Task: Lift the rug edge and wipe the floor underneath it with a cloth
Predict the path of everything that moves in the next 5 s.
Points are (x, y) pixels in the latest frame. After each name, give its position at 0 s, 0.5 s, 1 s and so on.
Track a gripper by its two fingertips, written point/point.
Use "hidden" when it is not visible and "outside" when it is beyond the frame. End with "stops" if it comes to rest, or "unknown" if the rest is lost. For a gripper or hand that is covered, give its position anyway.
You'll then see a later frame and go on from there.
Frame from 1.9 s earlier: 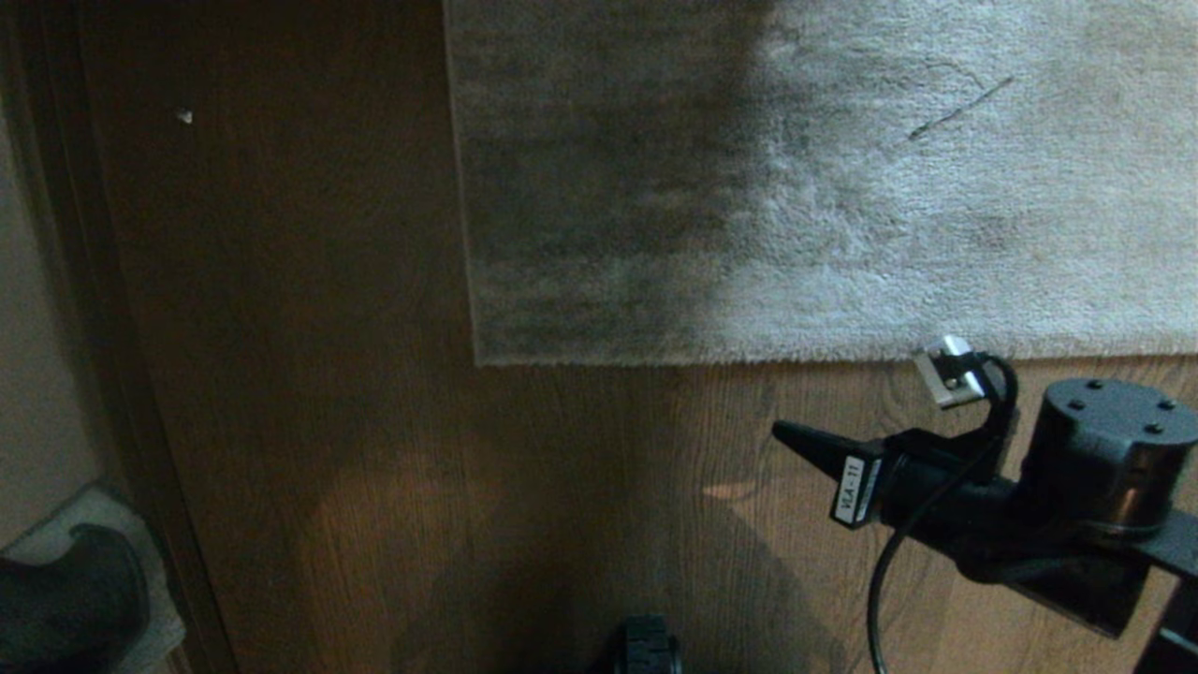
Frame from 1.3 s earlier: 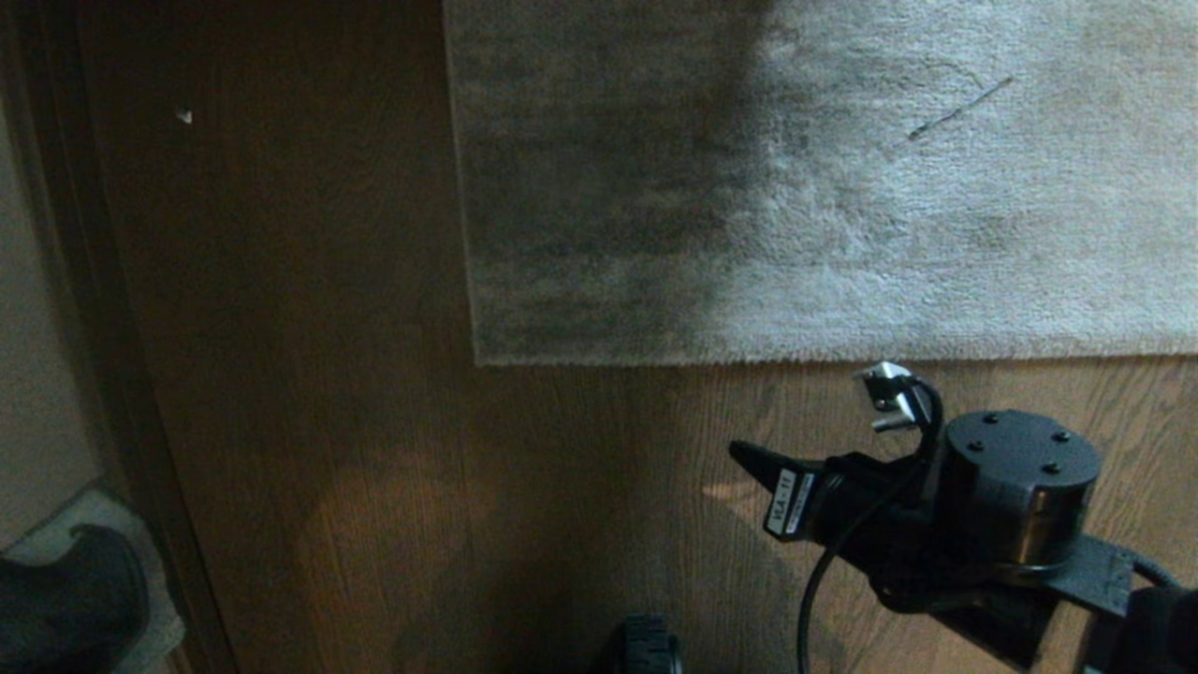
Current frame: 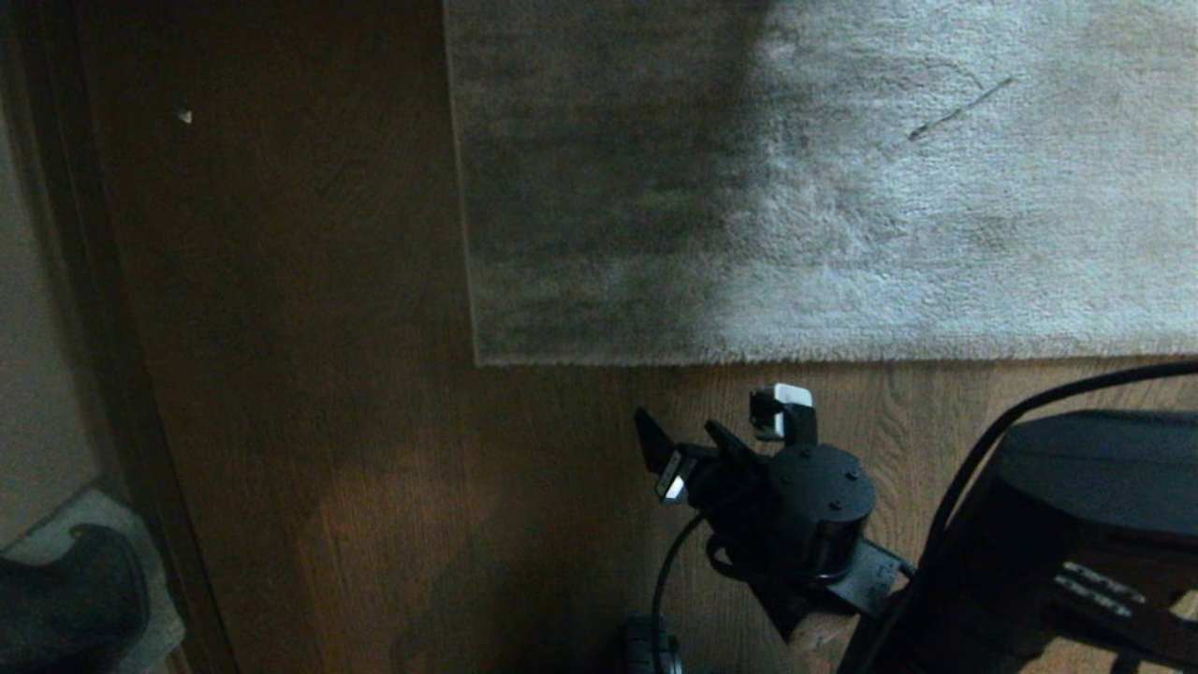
robot's right gripper: (618, 415)/(688, 424) (609, 389)/(680, 404) (587, 352)/(657, 371) (564, 352)/(635, 371) (537, 378)/(612, 393) (550, 373)/(621, 388) (572, 347)/(639, 366) (567, 324)/(637, 343) (566, 307)/(642, 324) (556, 295)/(633, 316) (555, 289)/(623, 321)

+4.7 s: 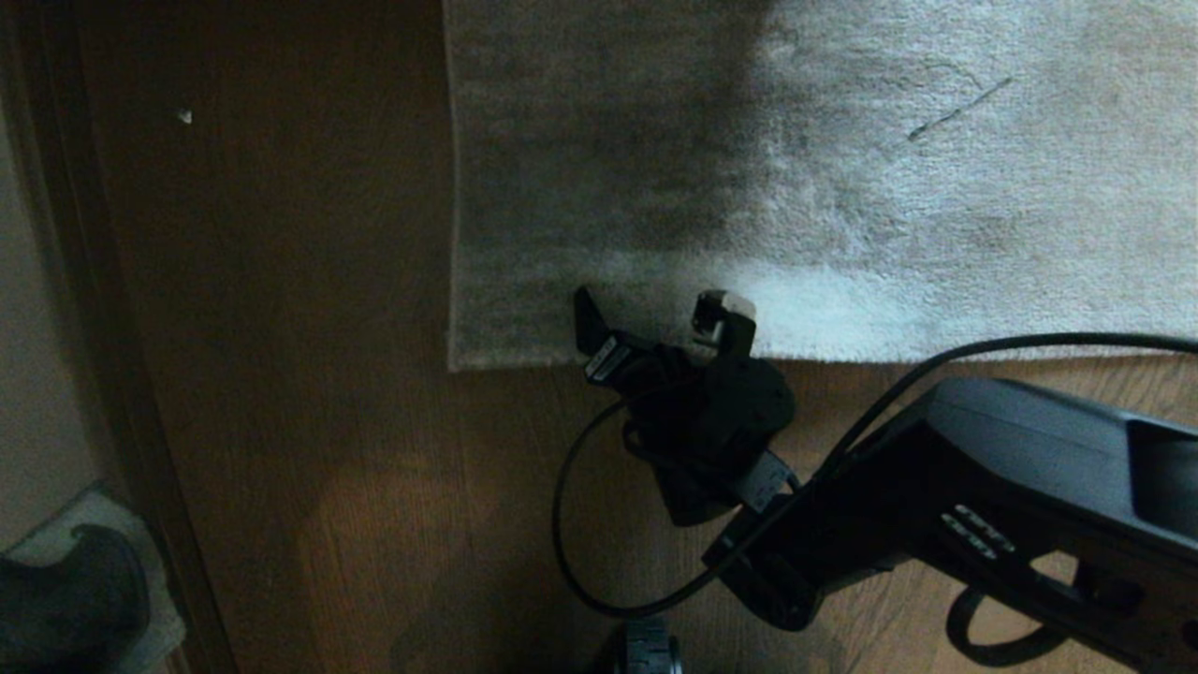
grey rug: (824, 180) (824, 181) (824, 182) (824, 181) (825, 180) (828, 176) (840, 166) (879, 150) (923, 135) (942, 137) (953, 137)
robot's right gripper: (556, 292)/(630, 317) (552, 286)/(617, 320) (532, 287)/(594, 323) (538, 306)/(572, 324) (546, 329)/(554, 333) (548, 324)/(556, 328) (596, 244)/(603, 250) (681, 155)/(687, 165) (768, 42)/(771, 57) outside/(838, 2) outside

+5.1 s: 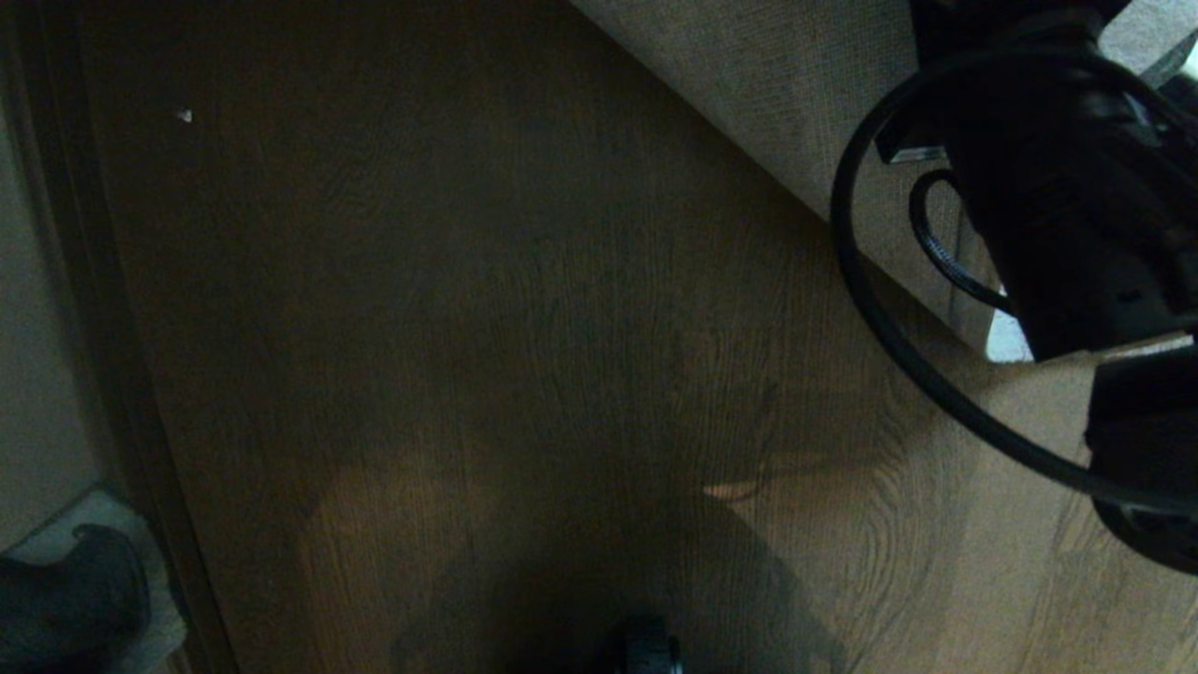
green and grey cloth: (82, 588) (82, 588) (82, 588) (89, 591) (109, 597) (147, 573) (256, 490) (434, 406) (540, 402) (637, 395) (615, 340)
robot's left gripper: outside outside outside outside outside outside (234, 548)/(242, 552) (426, 454)/(433, 458) (572, 451)/(580, 455) (648, 450)/(656, 453) (654, 374)/(661, 375)

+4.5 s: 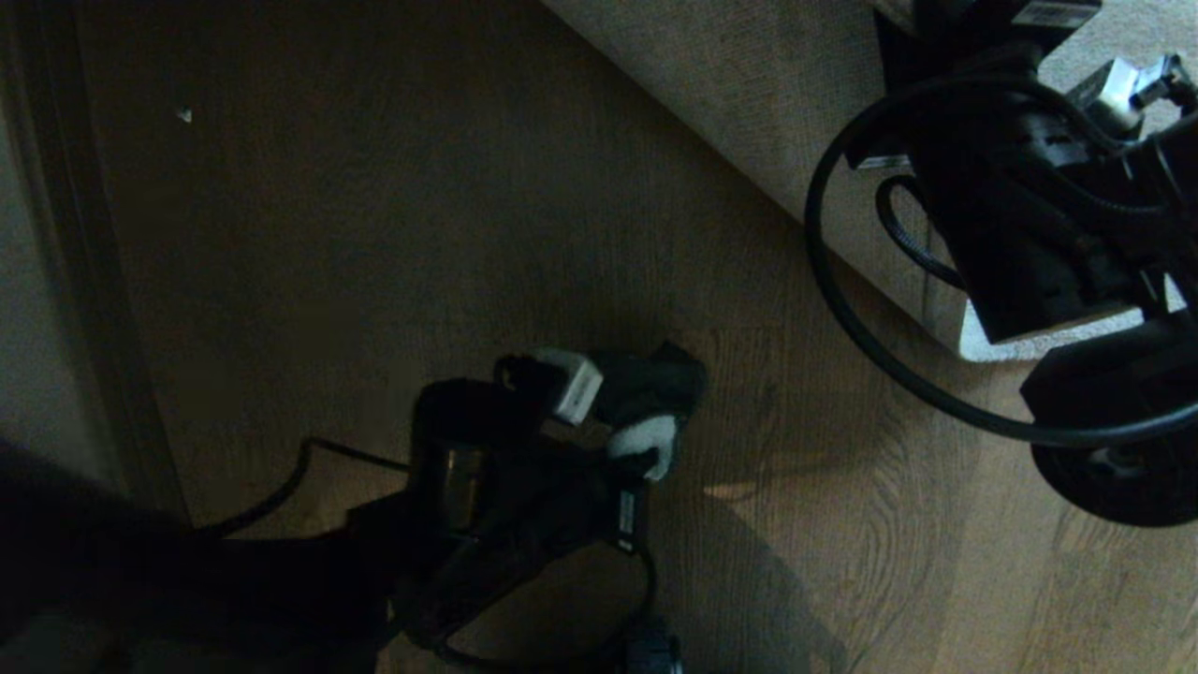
green and grey cloth: (638, 399) (616, 344) (595, 288) (503, 267) (381, 309) (462, 342) (575, 373) (687, 404) (620, 368) (540, 327) (466, 376)
robot's left gripper: (644, 455)/(652, 457) (657, 376)/(664, 377) (601, 330)/(608, 330) (509, 300)/(517, 299) (390, 340)/(398, 339) (351, 442)/(359, 441) (506, 475)/(514, 478) (690, 463)/(699, 466) (665, 450)/(673, 453) (550, 369)/(557, 370) (433, 408)/(440, 408)
robot's right gripper: outside outside outside outside/(856, 4) outside/(854, 6) outside/(848, 15) (853, 6)/(842, 24) (869, 13)/(858, 30) (872, 14)/(862, 31) (868, 16)/(858, 33) (863, 21)/(853, 37)

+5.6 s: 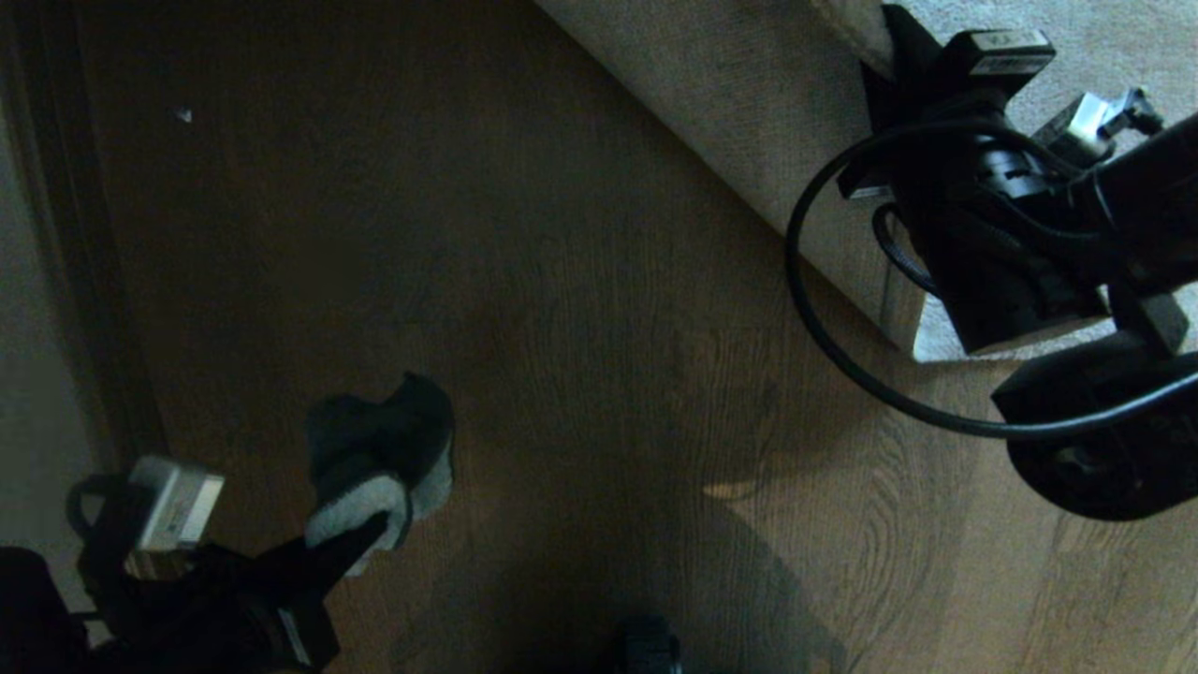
green and grey cloth: (380, 462) (510, 492) (639, 477) (690, 428) (633, 408) (528, 412) (424, 415) (535, 407) (679, 396) (681, 341) (611, 275)
robot's left gripper: (378, 519)/(386, 521) (479, 596)/(486, 602) (652, 533)/(661, 539) (709, 503)/(718, 508) (647, 404)/(655, 406) (488, 334)/(495, 333) (404, 446)/(412, 447) (523, 564)/(531, 570) (702, 474)/(710, 478) (691, 374)/(698, 376) (604, 312)/(611, 313)
robot's right gripper: (858, 34)/(849, 50) (857, 36)/(848, 52) (862, 46)/(853, 61) (879, 46)/(870, 61) (885, 41)/(876, 56) (890, 37)/(881, 52) (887, 44)/(878, 59) (883, 53)/(874, 68) stops

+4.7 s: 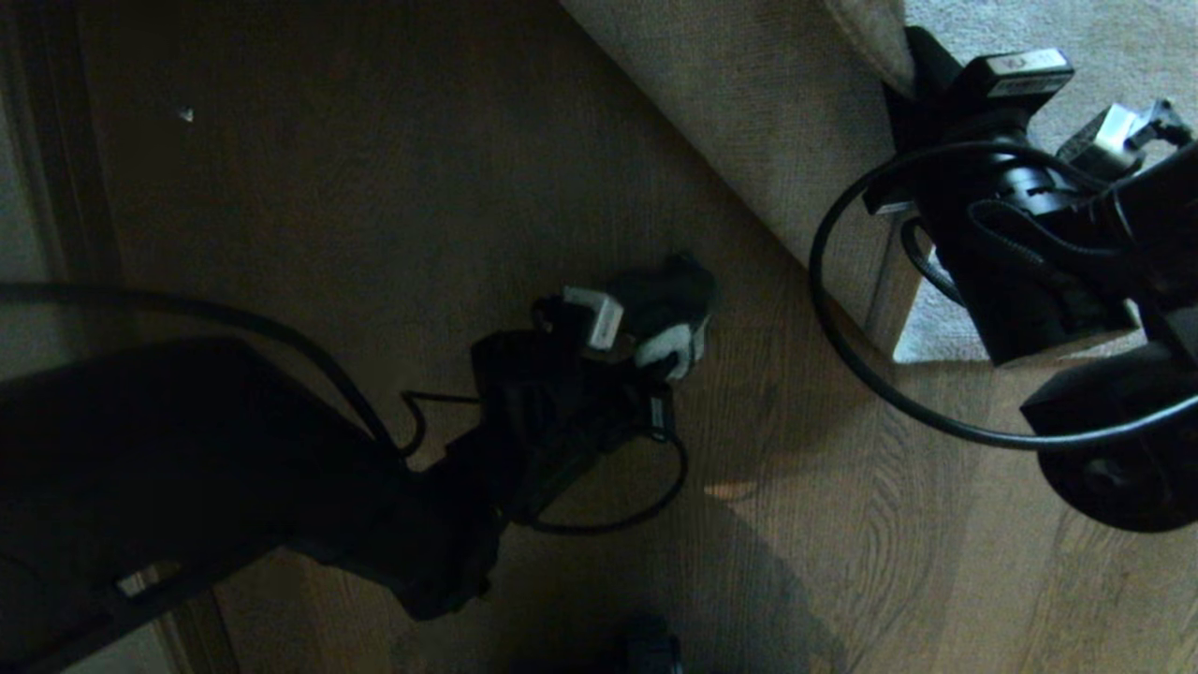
grey rug: (940, 152) (940, 152) (940, 152) (942, 152) (944, 152) (945, 152) (945, 152) (945, 152) (945, 154) (918, 151) (826, 182)
green and grey cloth: (661, 316) (585, 255) (413, 220) (305, 271) (212, 353) (130, 484) (103, 566) (102, 605) stops
robot's left gripper: (665, 355)/(673, 357) (566, 290)/(572, 290) (404, 257)/(411, 256) (291, 316)/(299, 314) (205, 388)/(215, 386) (98, 531)/(111, 530) outside outside stops
robot's right gripper: (890, 59)/(882, 73) (890, 57)/(881, 72) (892, 61)/(884, 76) (902, 54)/(894, 70) (913, 58)/(905, 73) (939, 72)/(929, 88) (951, 74)/(941, 90) (952, 98)/(942, 113) (943, 115)/(934, 130) (953, 117)/(927, 157) (966, 83)/(900, 182)

